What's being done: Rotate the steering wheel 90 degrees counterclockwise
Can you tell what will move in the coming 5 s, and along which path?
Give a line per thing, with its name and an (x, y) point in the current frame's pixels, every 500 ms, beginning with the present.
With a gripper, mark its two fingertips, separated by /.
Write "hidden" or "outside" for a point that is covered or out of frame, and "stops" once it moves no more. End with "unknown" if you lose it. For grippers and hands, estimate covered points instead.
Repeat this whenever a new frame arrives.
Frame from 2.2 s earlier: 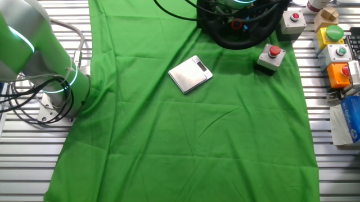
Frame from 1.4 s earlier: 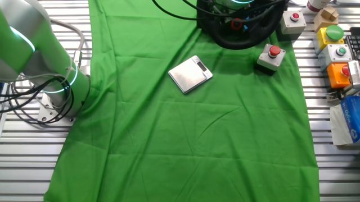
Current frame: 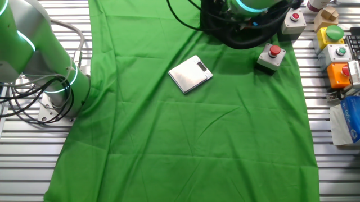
gripper: (225, 20)/(225, 20) (227, 19)/(227, 19) (224, 13)/(224, 13) (223, 5)/(223, 5) stops

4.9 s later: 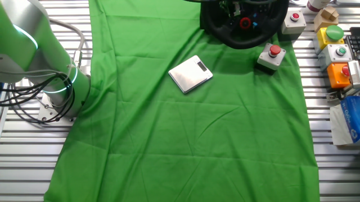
gripper: (223, 6)/(223, 6) (223, 11)/(223, 11) (222, 16)/(222, 16) (222, 20)/(222, 20) (222, 22)/(222, 22) (221, 24)/(221, 24) (223, 25)/(223, 25) (225, 25)/(225, 25) (229, 26)/(229, 26) (237, 26)/(237, 26) (236, 25)/(236, 25)

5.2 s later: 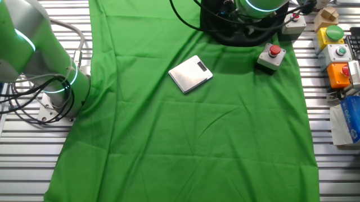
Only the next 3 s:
gripper: (234, 24)/(234, 24) (230, 24)/(230, 24) (228, 24)/(228, 24) (229, 24)/(229, 24) (228, 25)/(228, 25) (229, 35)/(229, 35) (235, 61)/(235, 61)

